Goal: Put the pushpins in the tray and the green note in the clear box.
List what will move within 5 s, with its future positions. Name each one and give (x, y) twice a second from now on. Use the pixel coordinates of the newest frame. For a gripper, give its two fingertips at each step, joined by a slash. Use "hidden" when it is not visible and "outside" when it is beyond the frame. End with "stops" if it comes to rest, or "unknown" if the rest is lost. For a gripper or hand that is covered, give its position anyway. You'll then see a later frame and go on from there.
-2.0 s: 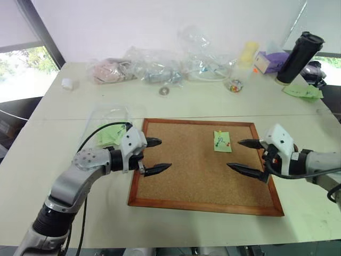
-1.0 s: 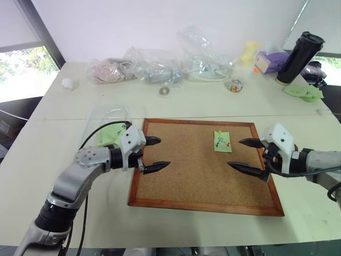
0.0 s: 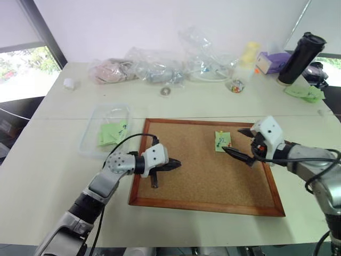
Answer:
yellow pushpin: (221, 132) (221, 132) (224, 130) (232, 125) (241, 120) (282, 148) (274, 149) (271, 148) hidden hidden (272, 148)
right gripper: (237, 130)/(222, 148) (230, 126)/(215, 136) (231, 128)/(218, 133) (235, 123)/(229, 126) (240, 118)/(239, 119) (282, 145)/(280, 146) (275, 148)/(273, 149) (274, 141)/(259, 148) (247, 133)/(229, 143) (236, 141)/(221, 149) (230, 143)/(225, 146)

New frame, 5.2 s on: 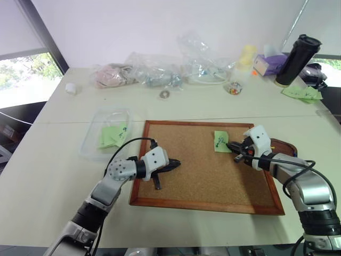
red pushpin: (228, 145) (237, 139) (255, 136) (282, 145) (278, 147) (280, 148) stops
green note: (222, 142) (222, 142) (222, 141) (222, 142) (223, 142) (224, 142) (224, 143) (224, 143) (225, 143) (219, 144) (214, 145)
left gripper: (180, 162)/(181, 164) (180, 162)/(181, 164) (180, 162)/(181, 164) (180, 163)/(181, 164) (181, 163)/(181, 164) (181, 163)/(182, 164) (182, 163)/(182, 164) (182, 163)/(183, 164) (182, 163)/(183, 164) (177, 155)/(178, 157) (175, 140)/(180, 145)
right gripper: (228, 143)/(226, 145) (237, 137)/(235, 138) (255, 134)/(253, 135) (284, 143)/(277, 145) (286, 143)/(267, 149) (240, 137)/(223, 148) (225, 138)/(214, 148) (222, 142)/(215, 147) (219, 146)/(217, 147) (214, 146)/(213, 147) (210, 147)/(209, 149)

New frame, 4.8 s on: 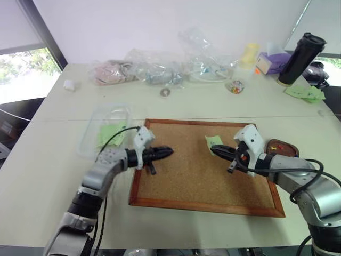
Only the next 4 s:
blue pushpin: (212, 149) (209, 148) (206, 147) (207, 144) (230, 142) (256, 148) (277, 153) hidden hidden
green note: (215, 145) (213, 143) (211, 141) (203, 141) (198, 138) (195, 137) (192, 135) (143, 122) (101, 121)
left gripper: (173, 149)/(174, 151) (188, 137)/(192, 141) (210, 134)/(211, 135) (203, 133)/(203, 134) (198, 130)/(198, 131) (196, 129)/(196, 130) (193, 127)/(193, 129) (142, 114)/(142, 116) (100, 114)/(100, 116)
right gripper: (212, 147)/(210, 149) (209, 146)/(207, 148) (206, 145)/(204, 147) (207, 143)/(205, 145) (232, 139)/(227, 142) (263, 142)/(252, 147) (294, 141)/(271, 148) (246, 140)/(232, 155) (208, 139)/(200, 158)

